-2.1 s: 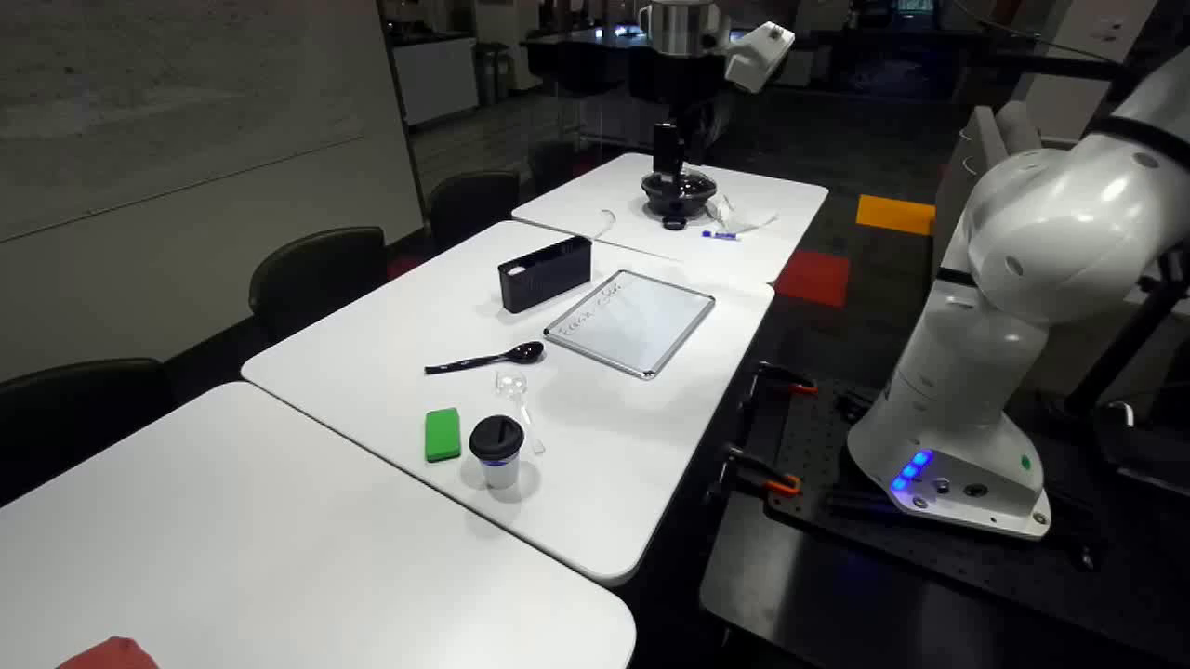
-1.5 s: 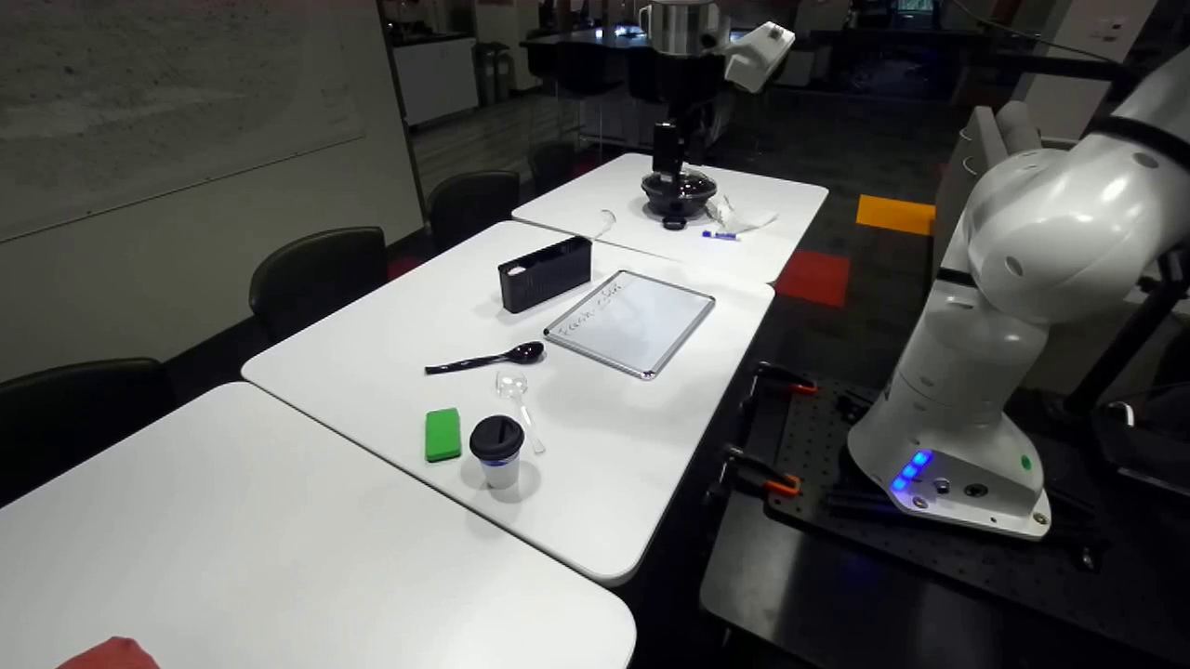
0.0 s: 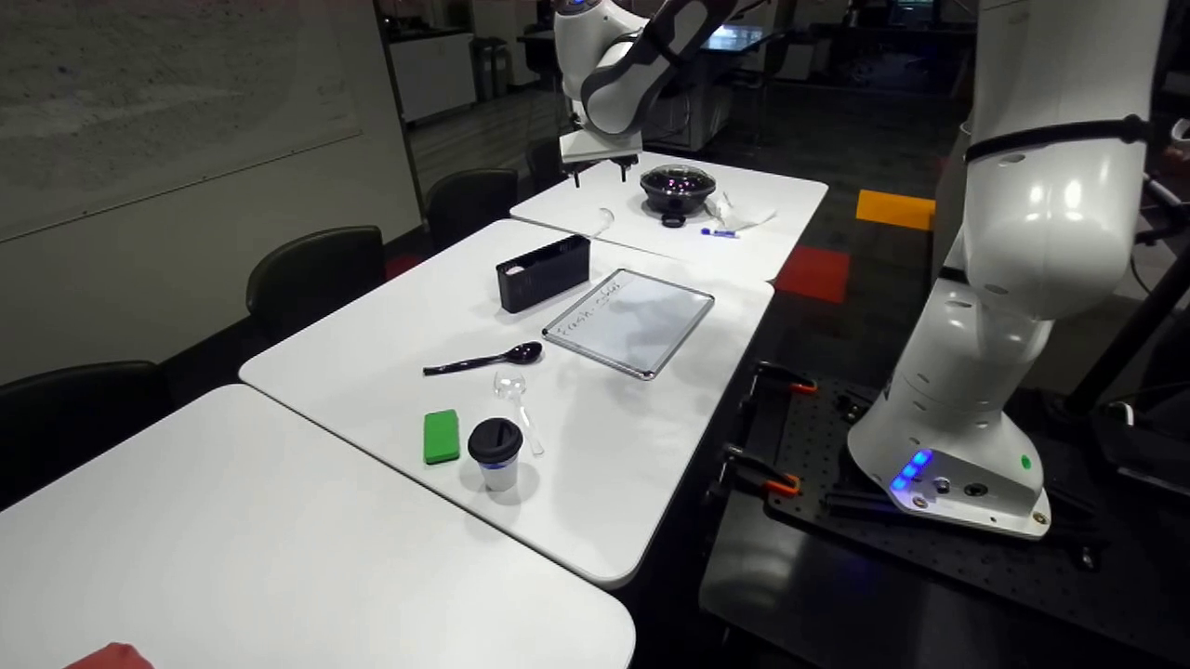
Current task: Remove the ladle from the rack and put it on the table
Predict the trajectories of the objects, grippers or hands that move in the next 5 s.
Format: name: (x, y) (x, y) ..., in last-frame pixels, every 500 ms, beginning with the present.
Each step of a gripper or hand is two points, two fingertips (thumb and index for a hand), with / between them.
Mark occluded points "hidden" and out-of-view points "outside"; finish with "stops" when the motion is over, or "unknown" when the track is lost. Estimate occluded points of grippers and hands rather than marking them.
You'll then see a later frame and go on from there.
human hand: outside (1161, 218)/(1148, 229) (1149, 227)/(1138, 238) (1166, 193)/(1158, 206) (1164, 189)/(1153, 203) (1151, 193)/(1139, 208) (1146, 199)/(1135, 214) (1143, 201)/(1133, 216) (1152, 183)/(1139, 202) (1160, 165)/(1144, 187) (1160, 136)/(1138, 156)
gripper: (620, 179)/(578, 184) (610, 200)/(571, 197) (592, 239)/(563, 225) (597, 239)/(572, 222) (601, 240)/(577, 222) (609, 240)/(589, 220) (607, 240)/(588, 220) (608, 242)/(590, 223) (606, 240)/(596, 230) (599, 233)/(596, 230) (595, 213)/(592, 210)

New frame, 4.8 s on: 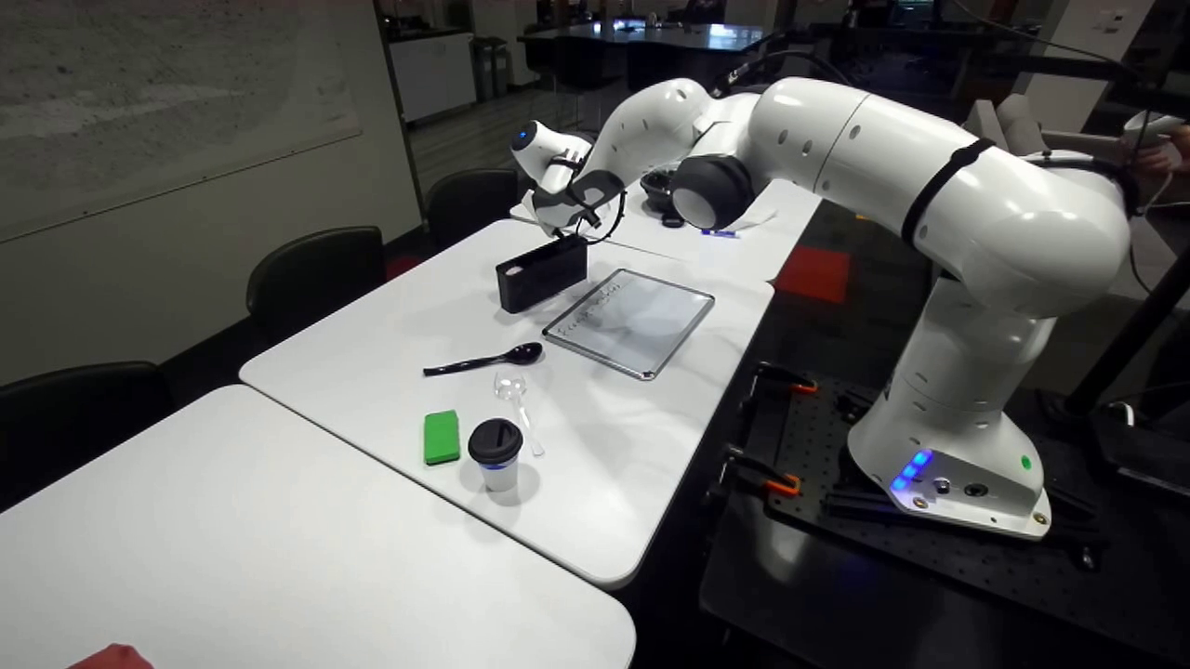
clear plastic ladle: (589, 223) (583, 190) (588, 175) (610, 185) (636, 202) (653, 217) (660, 232) (666, 244) (667, 253) (669, 261) (669, 266)
gripper: (597, 226)/(594, 223) (596, 186)/(593, 183) (614, 154)/(612, 151) (638, 176)/(637, 172) (662, 207)/(663, 203) (672, 224)/(674, 220) (675, 233)/(677, 229) (683, 255)/(684, 251) (693, 267)/(694, 263) (688, 273)/(691, 264) (684, 268)/(692, 245)

